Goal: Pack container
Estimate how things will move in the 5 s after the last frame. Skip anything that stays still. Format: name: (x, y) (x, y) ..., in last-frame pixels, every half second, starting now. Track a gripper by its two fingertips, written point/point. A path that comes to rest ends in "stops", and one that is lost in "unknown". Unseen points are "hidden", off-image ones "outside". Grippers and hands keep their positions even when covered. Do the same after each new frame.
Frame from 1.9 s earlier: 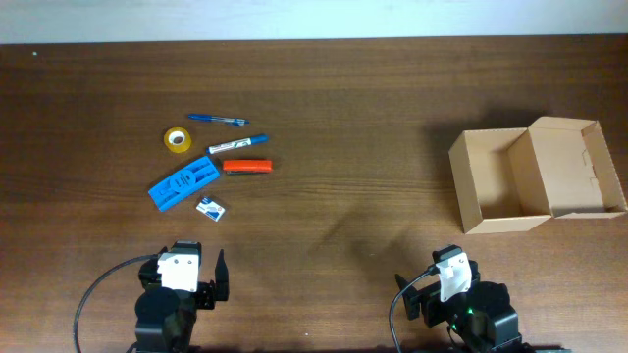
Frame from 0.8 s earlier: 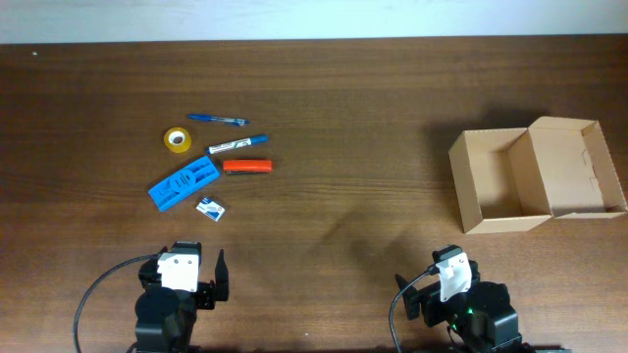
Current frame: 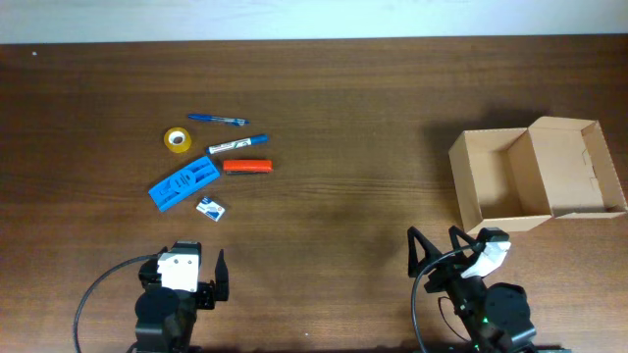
open cardboard box: (537, 175) (537, 175) (537, 175) (525, 179) (468, 174) (387, 160) (353, 161) (325, 163) stops
right gripper: (411, 228)/(453, 227) (429, 172)/(471, 176) (439, 161)/(471, 164) (439, 170)/(458, 172) (400, 181)/(410, 179) (342, 203)/(350, 196) (337, 223)/(341, 212) (338, 243)/(342, 227) (361, 259)/(381, 239) (384, 274)/(421, 252) (402, 286)/(452, 262)

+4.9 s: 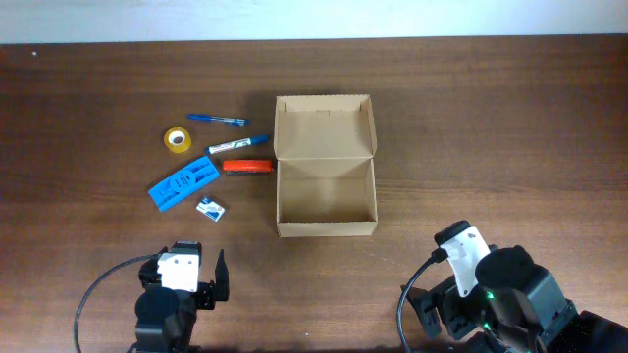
blue whiteboard eraser: (184, 183) (184, 183) (184, 183) (184, 183) (184, 183) (184, 183) (184, 183) (184, 183) (184, 183) (184, 181) (201, 167)
left gripper: (165, 248)/(222, 250) (165, 248)/(222, 250) (175, 247)/(232, 252) (166, 224)/(220, 231) (151, 197)/(201, 204) (140, 172)/(187, 181) (148, 157)/(188, 173) (156, 142)/(190, 165) (166, 148)/(194, 170) (173, 156)/(196, 175) (195, 150)/(213, 167)

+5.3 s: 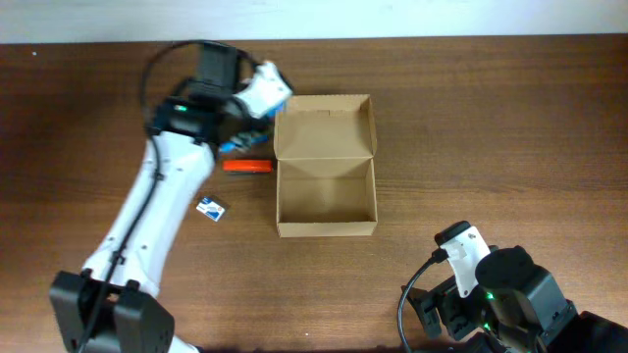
blue whiteboard eraser: (252, 126) (314, 183) (322, 202) (319, 206) (317, 210) stops
left gripper: (241, 112)/(260, 133) (308, 167)/(317, 188) (319, 188)/(324, 209) (318, 192)/(321, 214) (316, 196)/(318, 218) (316, 192)/(318, 216) (318, 161)/(325, 186) (216, 137)/(243, 148) (193, 177)/(221, 176) (196, 204)/(222, 192) (200, 214)/(223, 197)

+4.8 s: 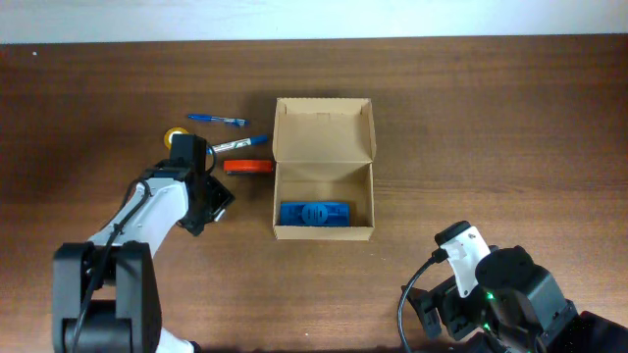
small blue and white staple box: (211, 208) (211, 208) (224, 187) (286, 118) hidden hidden hidden (362, 220) stops
left gripper: (199, 214)/(225, 195) (201, 214)/(220, 199) (215, 192)/(234, 180) (291, 132)/(311, 133) (348, 189)/(364, 189) (351, 202)/(368, 203) (347, 200)/(365, 203) (343, 197)/(361, 204) (331, 190)/(349, 198) (220, 140)/(242, 143) (212, 143)/(232, 161)

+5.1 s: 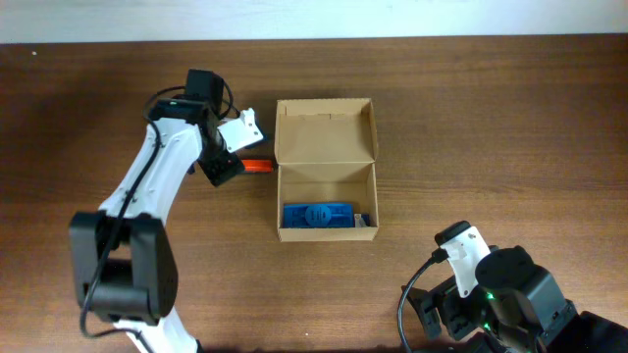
orange-red stapler: (247, 167) (247, 167) (247, 167) (247, 167) (248, 169) (246, 165) (273, 173) (299, 181) (314, 186) (311, 186) (309, 192)
left gripper: (217, 147)/(235, 169) (223, 144)/(237, 165) (228, 151)/(240, 172) (234, 160)/(242, 180) (235, 164)/(242, 179) (234, 161)/(240, 176) (260, 168)/(265, 183) (287, 174)/(290, 190) (302, 179)/(304, 194) stops

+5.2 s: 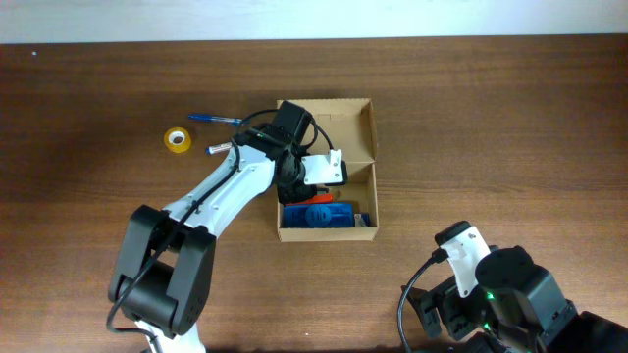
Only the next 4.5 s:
left gripper: (298, 175)/(301, 198) (288, 168)/(293, 196) (280, 171)/(287, 200) (205, 171)/(225, 196) (158, 145)/(184, 165) (163, 132)/(190, 146) (169, 136)/(196, 146) (170, 137)/(194, 145) (165, 112)/(189, 119) (235, 99)/(259, 112)

